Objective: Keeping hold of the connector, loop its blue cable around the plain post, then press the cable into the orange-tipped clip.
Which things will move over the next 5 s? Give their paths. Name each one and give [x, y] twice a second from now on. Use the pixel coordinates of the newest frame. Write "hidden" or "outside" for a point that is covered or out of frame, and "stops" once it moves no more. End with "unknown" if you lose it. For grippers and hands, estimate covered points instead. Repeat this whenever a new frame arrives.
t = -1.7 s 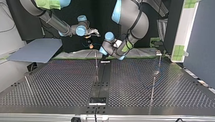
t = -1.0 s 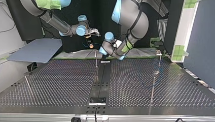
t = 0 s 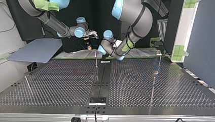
blue cable with connector: [130, 64] [129, 63] [128, 62] [128, 61] [128, 60] [127, 58] [127, 60] [127, 64] stops
robot's left gripper: [114, 50] [111, 49] [110, 44] [109, 43] [112, 40] [113, 38] [109, 45] [103, 53] [102, 54] [104, 52] [103, 51]
robot's right gripper: [90, 47] [86, 49] [85, 49] [85, 47] [84, 47] [81, 50] [81, 51] [77, 52] stops

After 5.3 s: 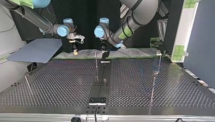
blue cable with connector: [126, 64] [126, 65] [126, 66] [126, 67] [125, 68] [125, 69] [124, 69] [124, 69] [124, 68] [124, 67] [124, 67]
robot's left gripper: [103, 53] [105, 53] [105, 58] [106, 62] [108, 63] [108, 65] [109, 64] [109, 65] [107, 63] [101, 56] [99, 54]
robot's right gripper: [76, 52] [76, 53] [75, 53] [75, 54] [74, 55] [73, 58] stops

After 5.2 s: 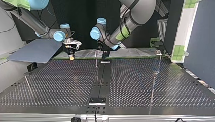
robot's left gripper: [100, 52] [97, 50] [98, 49] [98, 48] [94, 46] [98, 42] [103, 38] [107, 33] [114, 30] [116, 27] [116, 27]

